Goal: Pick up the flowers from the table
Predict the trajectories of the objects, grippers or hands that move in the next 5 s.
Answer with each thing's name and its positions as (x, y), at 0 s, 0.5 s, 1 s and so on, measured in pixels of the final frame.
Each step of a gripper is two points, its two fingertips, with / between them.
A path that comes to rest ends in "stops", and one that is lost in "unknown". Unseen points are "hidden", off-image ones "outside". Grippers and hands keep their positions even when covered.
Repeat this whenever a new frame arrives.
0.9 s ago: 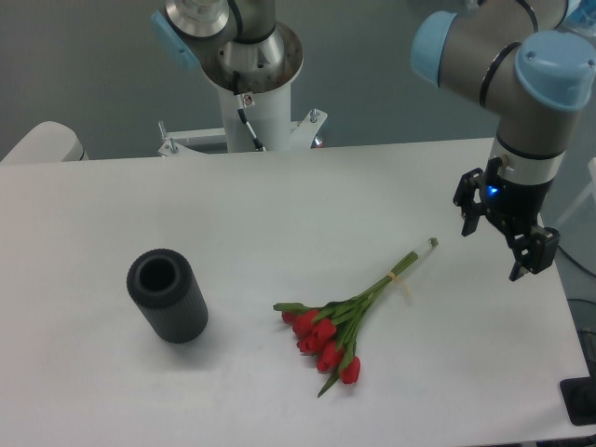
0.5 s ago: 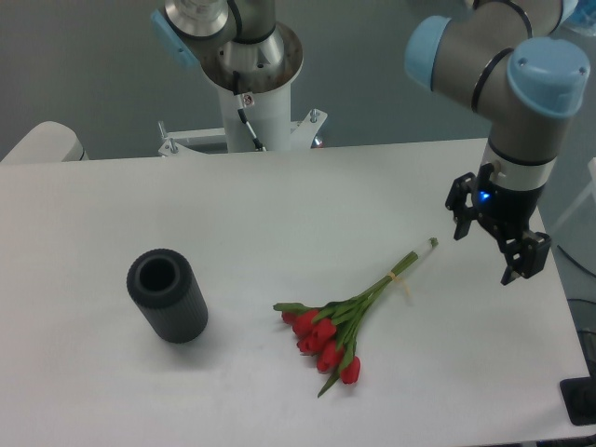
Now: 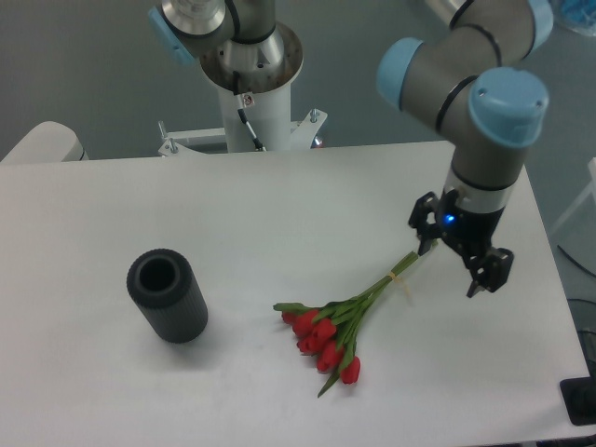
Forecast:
bouquet of red tulips: (341, 322) (341, 322) (341, 322) (341, 322) (341, 322) (341, 322) (340, 321) (337, 318) (325, 319) (303, 325) (268, 331)
gripper: (469, 293)/(423, 255) (427, 288)/(382, 259) (399, 297)/(354, 272) (379, 309)/(339, 281) (373, 314)/(334, 286) (366, 316)/(329, 287) (359, 315)/(331, 294) (352, 313)/(340, 303) (352, 312)/(345, 307) (339, 328)/(332, 322) (294, 327)/(285, 320)

